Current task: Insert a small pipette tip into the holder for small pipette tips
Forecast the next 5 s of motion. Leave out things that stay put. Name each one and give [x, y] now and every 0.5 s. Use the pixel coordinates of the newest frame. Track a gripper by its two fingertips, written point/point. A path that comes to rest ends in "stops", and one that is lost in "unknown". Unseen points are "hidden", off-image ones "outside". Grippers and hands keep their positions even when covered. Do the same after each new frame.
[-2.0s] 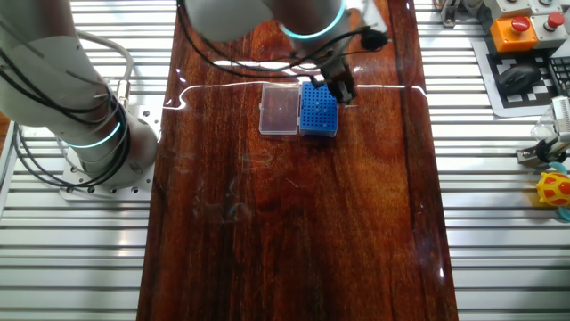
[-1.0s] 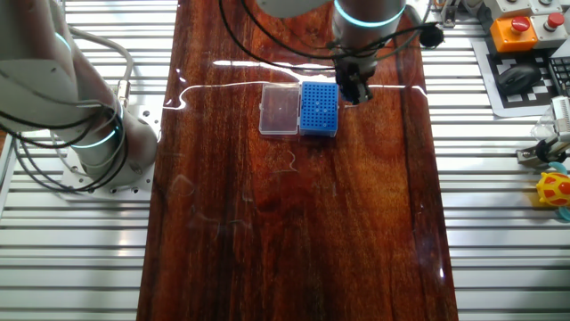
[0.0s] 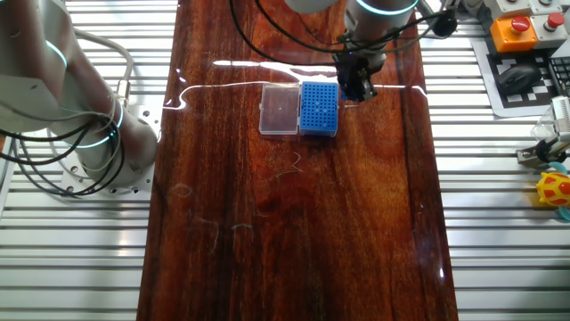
gripper: [345, 99]/[345, 99] [344, 98]/[344, 98] [346, 94]/[346, 94] [346, 94]/[346, 94] [350, 99]/[350, 99] [353, 101]/[355, 104] [352, 100]/[355, 105] [355, 105]/[355, 105] [355, 107]/[355, 107] stops

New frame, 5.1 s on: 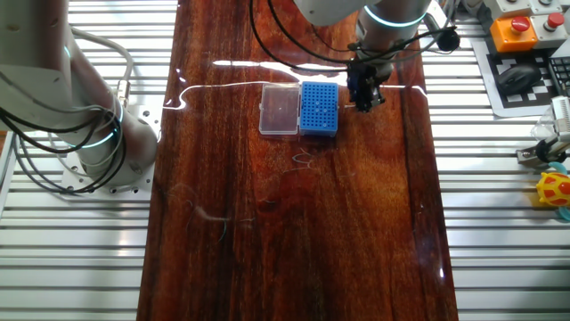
gripper: [354, 103]/[357, 110] [354, 108]/[354, 108] [354, 108]/[354, 108] [353, 107]/[354, 110] [348, 106]/[350, 113] [349, 105]/[351, 112] [350, 108]/[350, 109] [358, 109]/[358, 110] [352, 115]/[353, 116] [348, 117]/[349, 118] [347, 117]/[348, 118]

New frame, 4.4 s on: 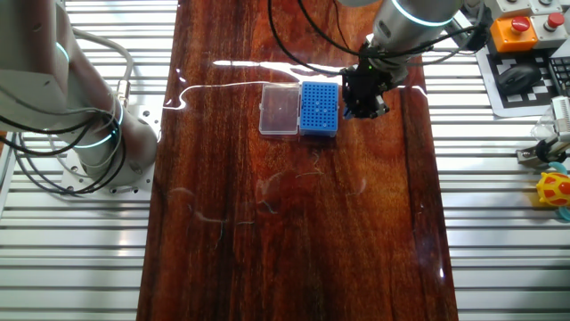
small clear pipette tip: [346, 116] [345, 115] [344, 114] [343, 113] [332, 115] [319, 117] [306, 119] [306, 118] [308, 119] [310, 121] [311, 123]
gripper: [348, 117]/[348, 118] [347, 117]/[347, 118] [348, 117]/[348, 117] [344, 113]/[345, 113] [327, 114]/[327, 114] [309, 117]/[310, 118] [307, 117]/[308, 118] [306, 118]/[306, 118] [310, 117]/[310, 118] [313, 121]/[314, 122] [312, 124]/[313, 125]

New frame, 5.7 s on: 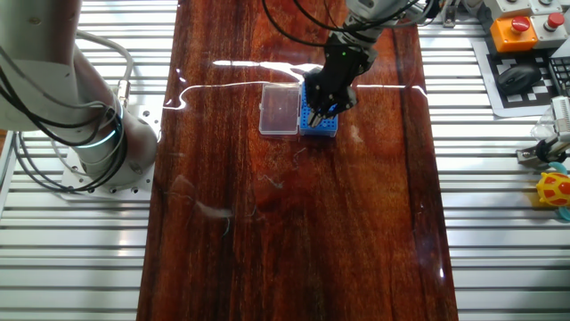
gripper: [312, 126]/[313, 127] [311, 128]/[311, 129] [310, 129]/[310, 130] [309, 129]/[310, 130] [309, 129]/[309, 129] [308, 129]/[309, 129] [309, 129]/[309, 129] [309, 127]/[310, 128] [311, 124]/[312, 124] [308, 124]/[315, 128] [302, 125]/[321, 137]

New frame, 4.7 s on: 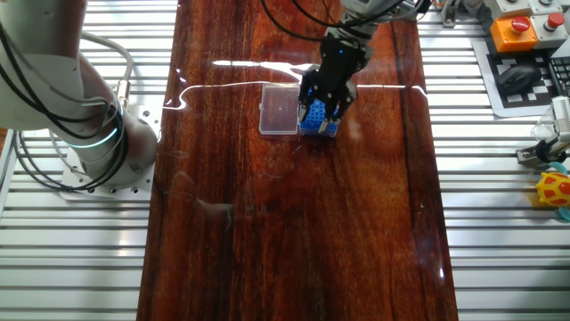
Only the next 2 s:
gripper: [308, 125]/[315, 130] [301, 125]/[322, 139] [305, 128]/[317, 138] [311, 132]/[311, 132] [312, 137]/[312, 137]

